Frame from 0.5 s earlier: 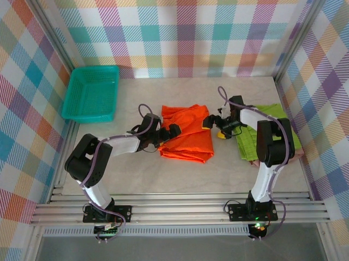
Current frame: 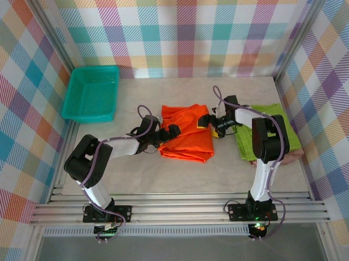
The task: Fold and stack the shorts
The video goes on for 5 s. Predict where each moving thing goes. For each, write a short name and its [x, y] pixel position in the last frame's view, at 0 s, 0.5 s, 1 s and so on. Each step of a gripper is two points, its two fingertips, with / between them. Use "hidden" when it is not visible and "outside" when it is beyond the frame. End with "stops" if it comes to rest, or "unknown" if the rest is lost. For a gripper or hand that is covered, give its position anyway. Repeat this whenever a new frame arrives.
orange shorts: [187, 133] [199, 132] [212, 132] [225, 131] [241, 120] [253, 120] [258, 124] [261, 129] stops
robot's left gripper: [166, 140]/[179, 132] [166, 139]/[178, 132] [159, 140]/[173, 132] [156, 138]/[170, 131] [154, 140]/[168, 132] [154, 140]/[168, 132] [153, 139]/[167, 132] [151, 139]/[165, 131] [149, 138]/[164, 131] [148, 139]/[162, 132] [130, 135]/[148, 128]
robot's right gripper: [197, 127]/[208, 134] [194, 130]/[199, 133] [202, 126]/[203, 126] [226, 115]/[227, 115] [242, 110]/[243, 110] [264, 111]/[265, 111] [279, 116]/[281, 116] [273, 119]/[295, 117] [250, 105]/[268, 113] [259, 112]/[272, 124] [260, 102]/[274, 113]

